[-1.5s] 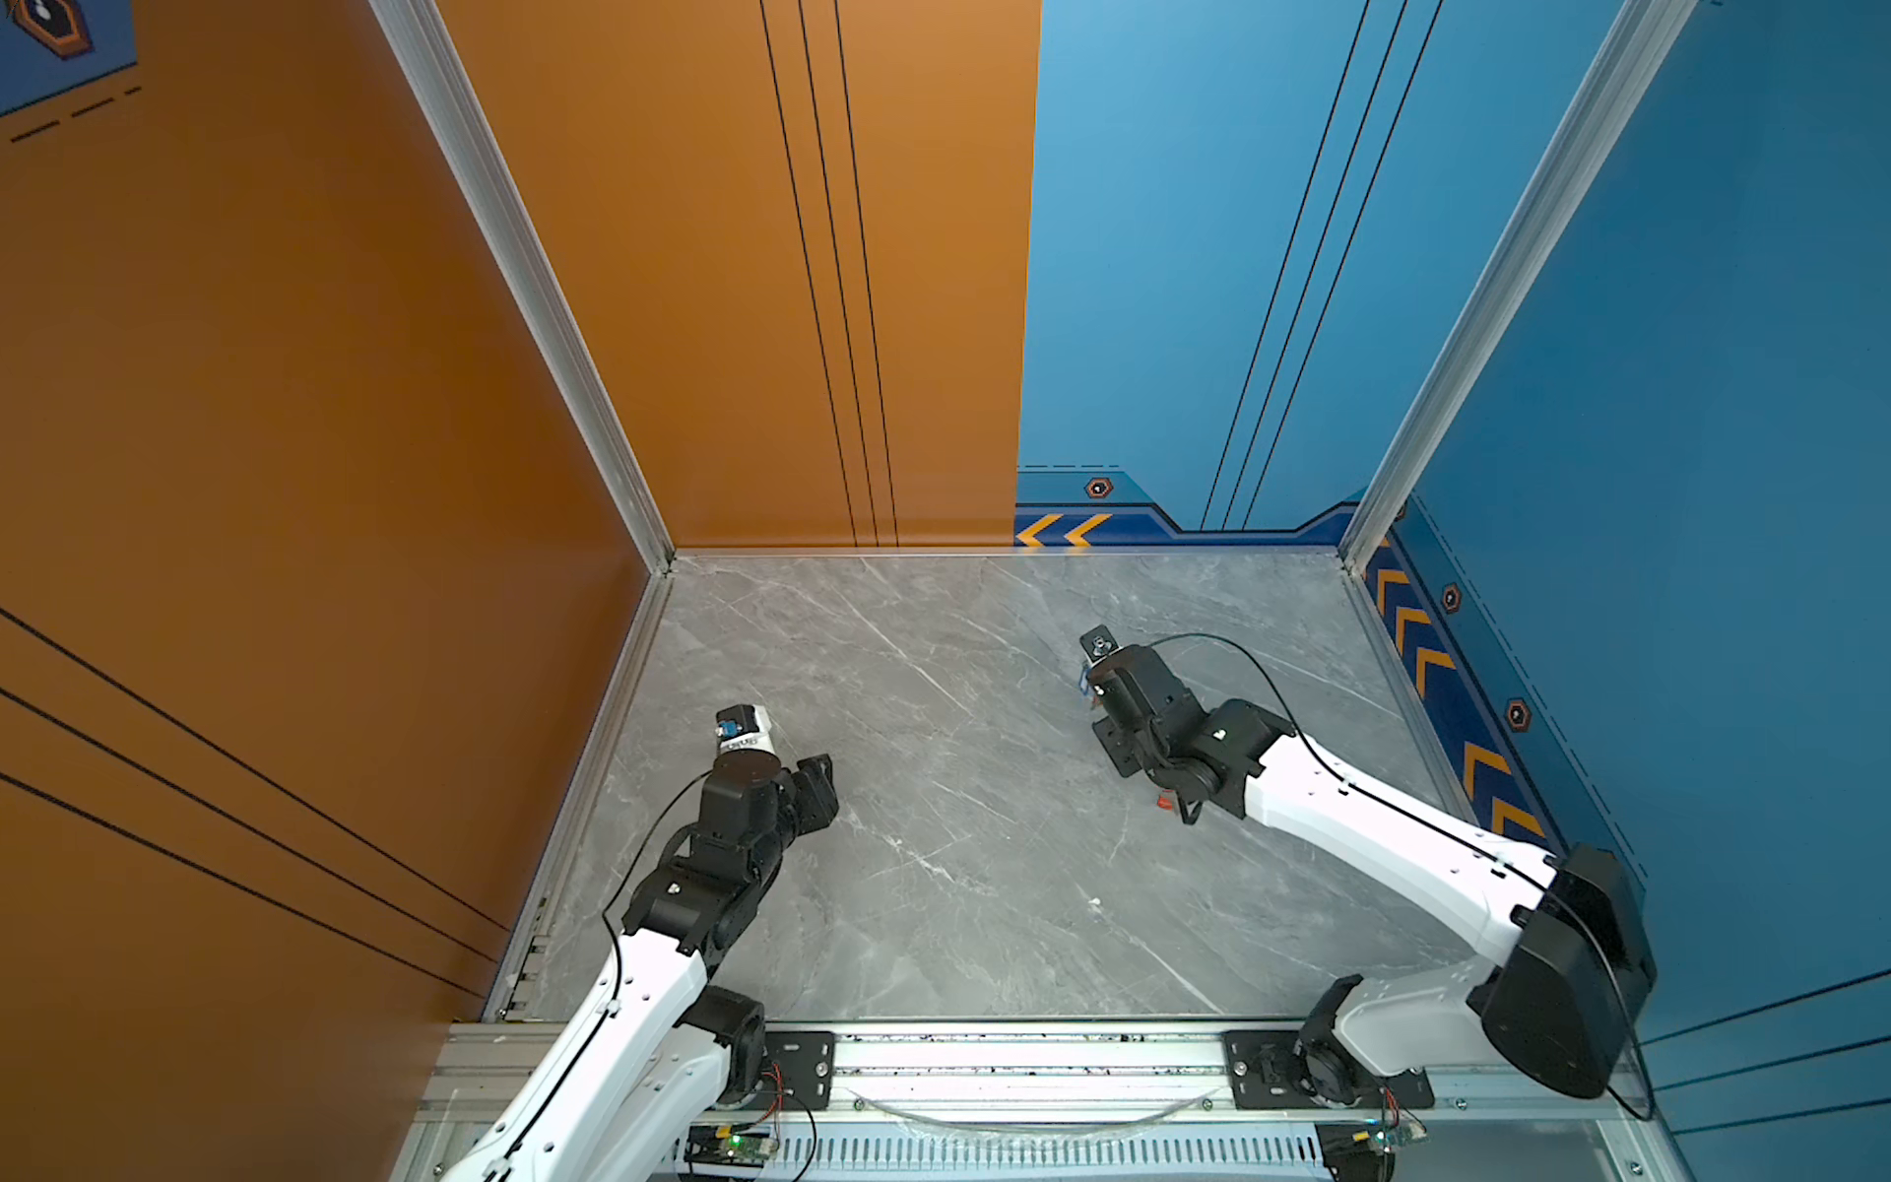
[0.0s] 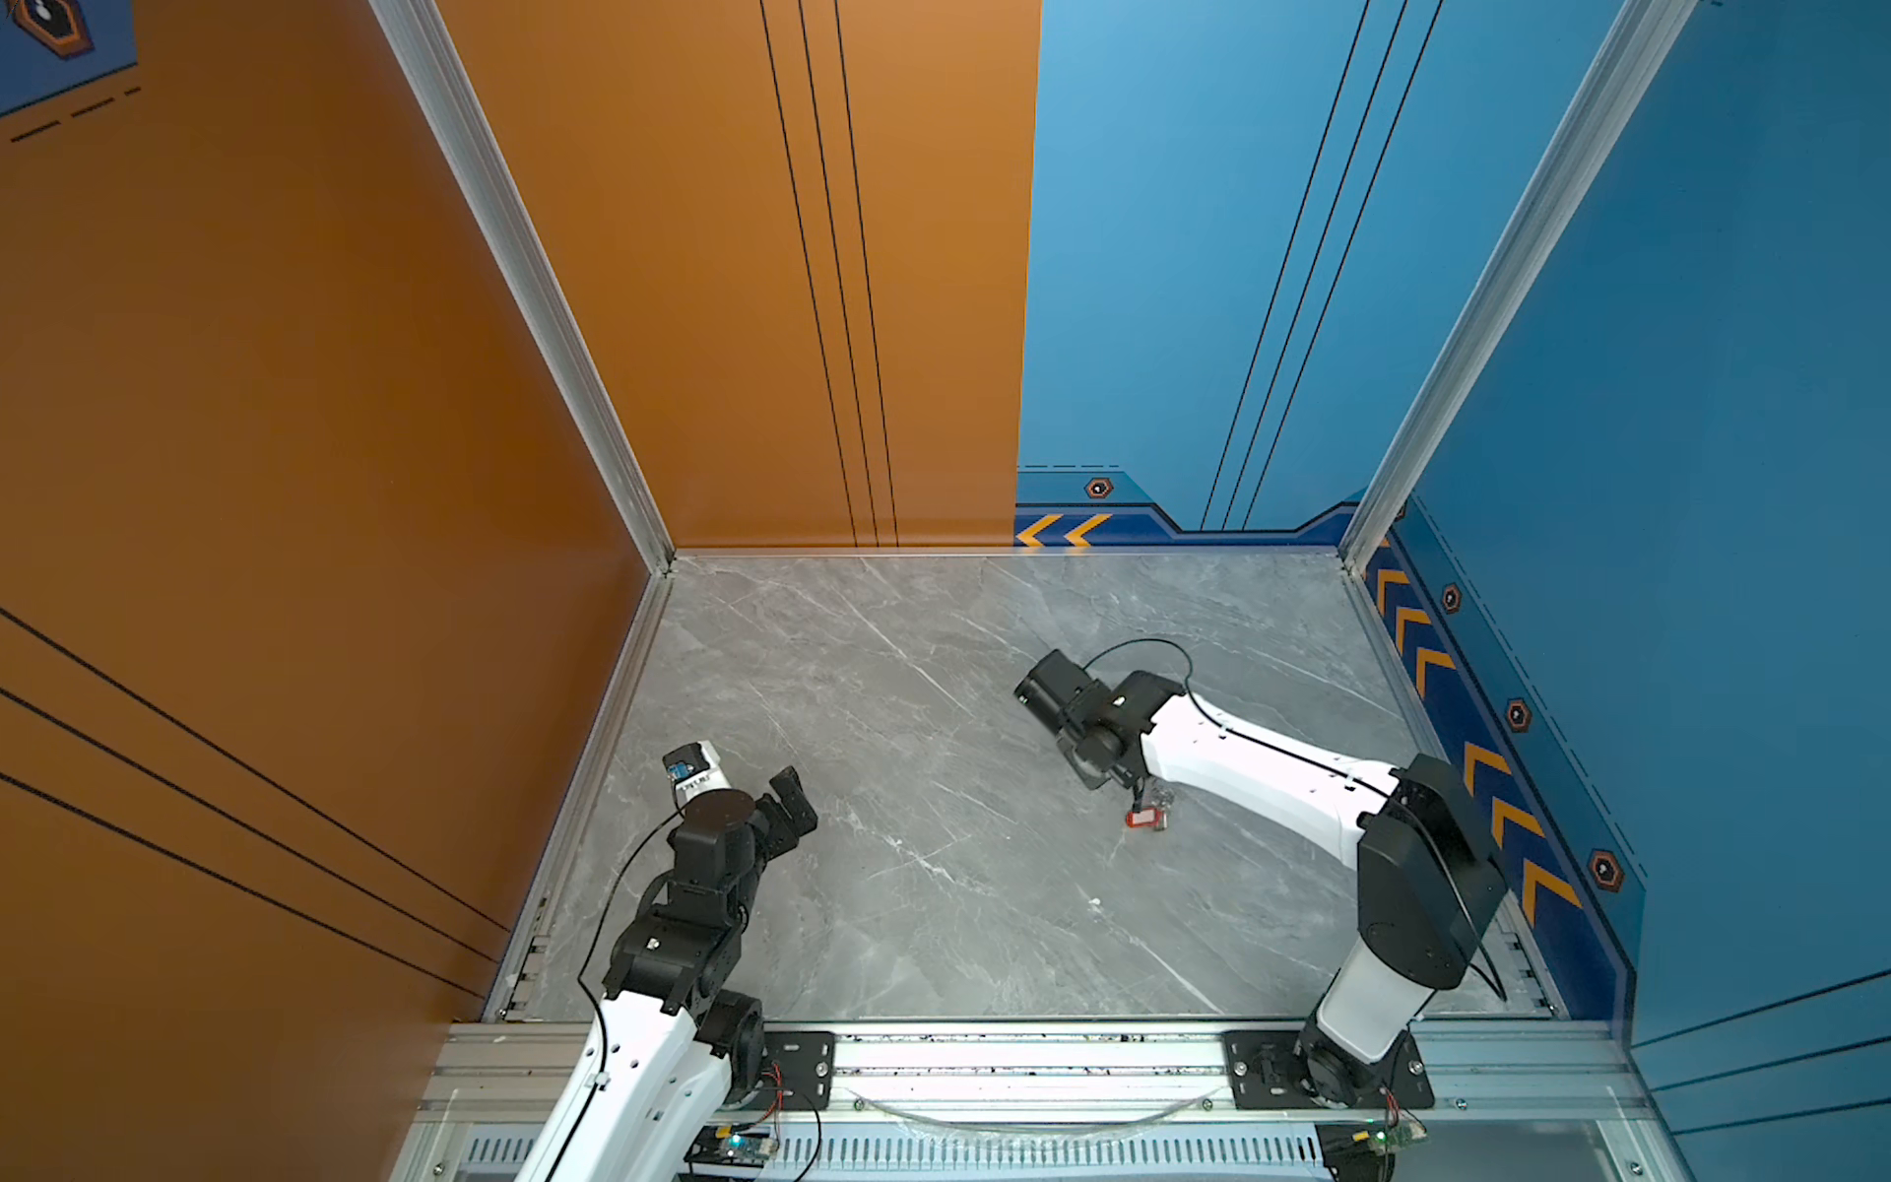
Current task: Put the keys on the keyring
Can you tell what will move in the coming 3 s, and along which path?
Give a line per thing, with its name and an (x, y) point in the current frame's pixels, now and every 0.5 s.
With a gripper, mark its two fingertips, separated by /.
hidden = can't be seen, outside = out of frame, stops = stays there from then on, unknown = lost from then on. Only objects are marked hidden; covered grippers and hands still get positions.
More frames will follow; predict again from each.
large metal keyring with tagged keys: (1114, 756) (1159, 756) (1087, 797) (1064, 819) stops
robot's left gripper: (722, 809)/(792, 774) (719, 815)/(788, 779) (717, 815)/(785, 779) (716, 813)/(784, 776) (738, 754)/(811, 728) (727, 736)/(800, 733) (731, 718)/(801, 713)
robot's right gripper: (1117, 734)/(1118, 734) (1142, 736)/(1143, 735) (1051, 792)/(1053, 791) (1010, 843)/(1049, 798) (1163, 713)/(1227, 700) (1230, 741)/(1309, 747) (1220, 719)/(1293, 721)

